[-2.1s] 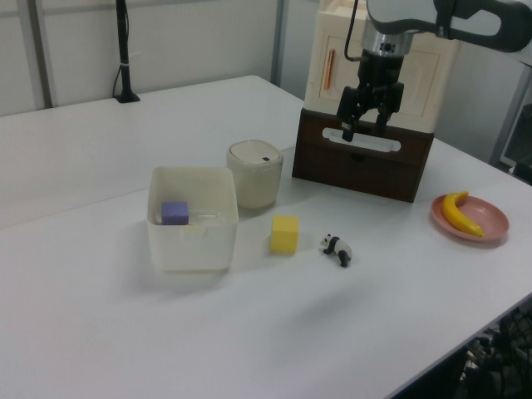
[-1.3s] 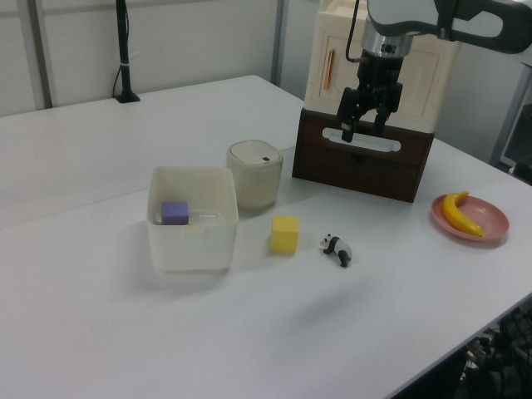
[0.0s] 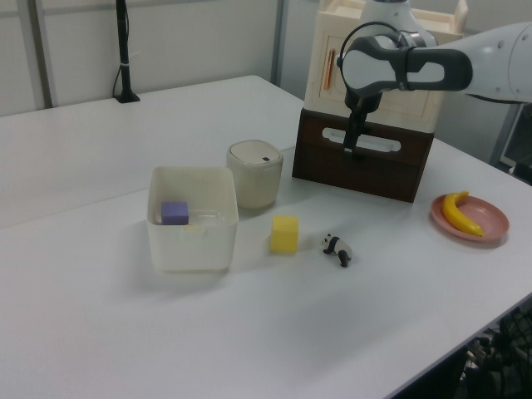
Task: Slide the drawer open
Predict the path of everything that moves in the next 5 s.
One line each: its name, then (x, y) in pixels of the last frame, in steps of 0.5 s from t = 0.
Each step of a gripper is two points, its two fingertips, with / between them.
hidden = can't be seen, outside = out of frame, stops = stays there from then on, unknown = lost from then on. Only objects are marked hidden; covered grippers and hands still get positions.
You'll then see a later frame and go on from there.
gripper: (355, 135)/(347, 156) (360, 138)/(357, 160) (361, 135)/(357, 158) (361, 139)/(356, 162) (361, 140)/(355, 163) (361, 140)/(356, 161) (361, 138)/(357, 158) (362, 138)/(357, 155) (360, 139)/(356, 154) (357, 143)/(356, 149) (357, 144)/(356, 147)

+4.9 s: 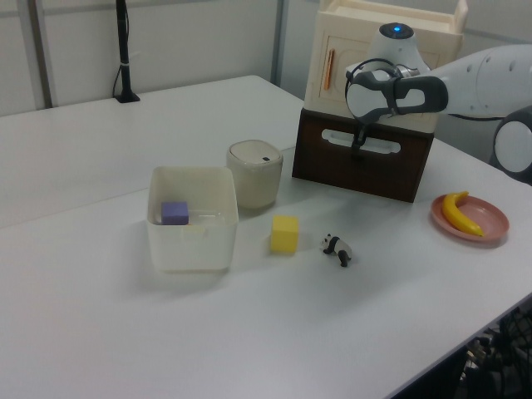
brown drawer with white handle: (363, 143) (363, 143) (362, 146) (359, 150) (357, 151) stops
gripper: (357, 144)/(356, 147) (357, 144)/(356, 147) (354, 149)/(354, 152) (347, 160)/(347, 163) (346, 162)/(346, 165) (344, 163)/(344, 165) (338, 162)/(337, 180) (340, 160)/(339, 180) (341, 168)/(340, 177) (349, 157)/(329, 173) (385, 132)/(349, 138)

